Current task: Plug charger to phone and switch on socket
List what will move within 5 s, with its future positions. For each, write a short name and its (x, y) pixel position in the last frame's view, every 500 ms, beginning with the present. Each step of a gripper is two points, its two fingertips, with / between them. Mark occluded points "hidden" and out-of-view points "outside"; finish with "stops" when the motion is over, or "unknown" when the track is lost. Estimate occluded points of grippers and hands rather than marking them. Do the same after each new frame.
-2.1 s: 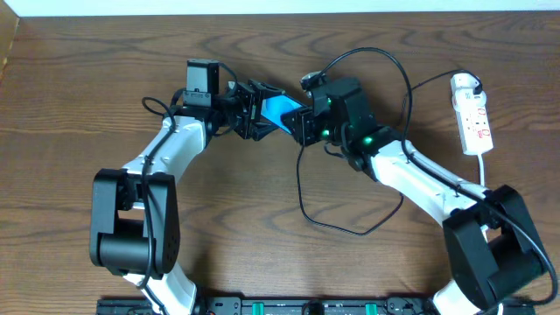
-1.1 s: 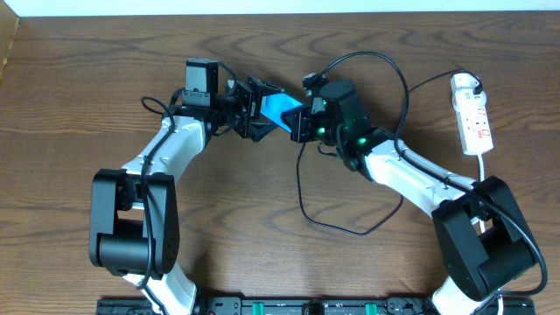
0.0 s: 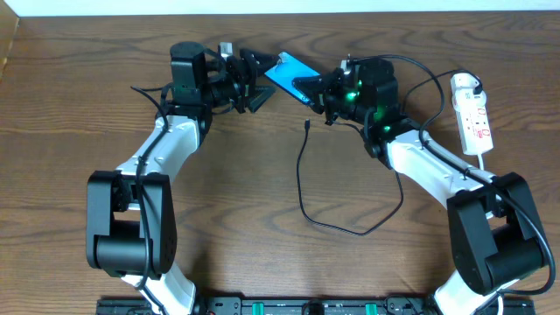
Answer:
blue-screen smartphone: (295, 78) (284, 82) (278, 79) (275, 78) (272, 76) (265, 76) (249, 81) (233, 86) (221, 88) stops
robot's left gripper: (274, 85)/(279, 59) (273, 74)/(275, 55) (266, 66)/(267, 51) (264, 64)/(264, 51) (264, 61)/(264, 54) (265, 57)/(264, 56) (258, 63)/(258, 62) (225, 67)/(225, 66) (216, 68)/(216, 67) stops
robot's right gripper: (294, 83)/(294, 83) (278, 84)/(278, 84) (275, 83)/(275, 83) (271, 83)/(271, 83) (270, 81)/(270, 81) (267, 77)/(268, 88) (287, 74)/(299, 96) (311, 115)/(330, 126) (303, 111)/(325, 114) (299, 132)/(310, 132) (300, 132)/(308, 132)

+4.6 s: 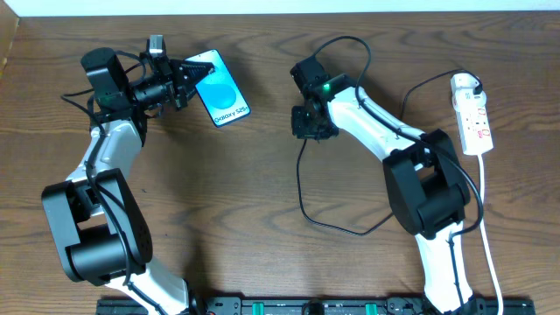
robot's right gripper: (301, 134)/(311, 134) (301, 131)/(306, 131) (297, 135)/(297, 135) (297, 114)/(297, 114) (295, 131)/(295, 131) (321, 144)/(321, 144) (323, 146)/(324, 146) (314, 145)/(328, 146) (317, 142)/(321, 143) (297, 143)/(297, 143) (285, 128)/(285, 128)

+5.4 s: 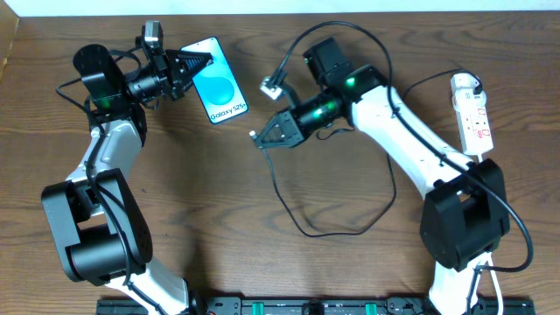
black charging cable: (358, 161) (353, 158) (349, 156) (344, 153) stops
robot's left gripper: (210, 57)/(210, 57) (209, 55)/(209, 55) (208, 51)/(208, 51) (207, 49)/(207, 48) (202, 46)/(201, 46) (203, 46)/(202, 46) (206, 47)/(206, 46) stops
robot's right gripper: (258, 144)/(258, 144) (242, 137)/(242, 137) (238, 133)/(238, 133) (238, 130)/(238, 130) (240, 134)/(240, 134) (237, 128)/(237, 128) stops

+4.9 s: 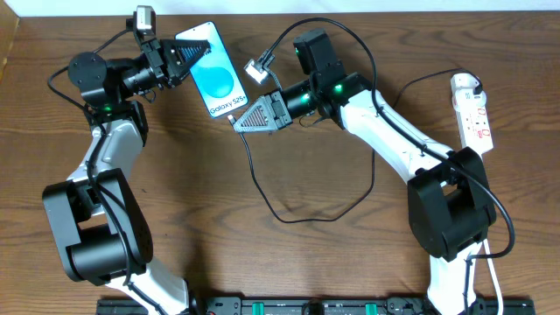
robot's right gripper: (235, 129)/(235, 129) (239, 124)/(239, 124) (240, 125)/(240, 125) (239, 125)/(239, 125) (238, 122)/(238, 122) (240, 121)/(240, 121) (241, 120)/(241, 120) (236, 121)/(236, 121) (230, 115)/(230, 115) (230, 114)/(231, 115) (254, 100)/(257, 103)

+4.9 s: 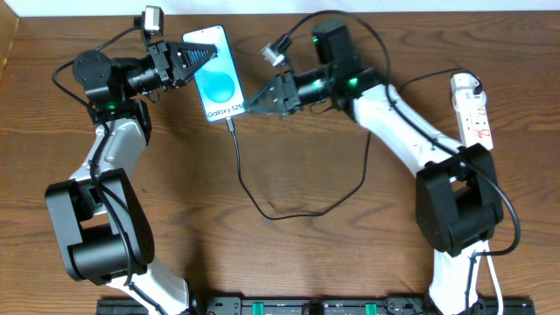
blue-screen smartphone: (214, 73) (231, 96) (248, 110) (252, 127) (256, 145) (258, 157) (259, 161) (263, 163) stops
black charging cable: (336, 150) (342, 158) (352, 164) (354, 171) (356, 177) (358, 182) stops
robot's left gripper: (214, 48)/(214, 48) (231, 73)/(231, 73) (248, 90)/(248, 89) (256, 116)/(257, 116) (257, 138)/(258, 137) (260, 143)/(261, 142) (256, 147)/(259, 146) (248, 150)/(260, 146) (233, 151)/(247, 147) (176, 133)/(212, 118) (174, 132)/(210, 116)
robot's right gripper: (243, 108)/(247, 110) (290, 98)/(297, 103) (307, 110)/(318, 113) (325, 112)/(340, 113) (330, 115)/(346, 115) (327, 118)/(344, 117) (326, 119)/(344, 118) (326, 119)/(345, 118) (326, 120)/(345, 119) (332, 116)/(350, 115) (345, 102)/(364, 100)

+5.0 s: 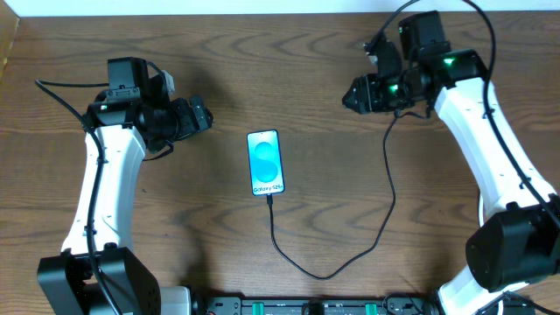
robot's right gripper: (345, 102)/(364, 100) (368, 95)/(387, 96) (389, 98)/(401, 99) (446, 88)/(446, 88) (510, 90)/(510, 90) (499, 100)/(499, 100) (491, 106)/(491, 106) (490, 104)/(490, 104) (488, 102)/(488, 102) (483, 105)/(483, 105) (482, 107)/(482, 107)

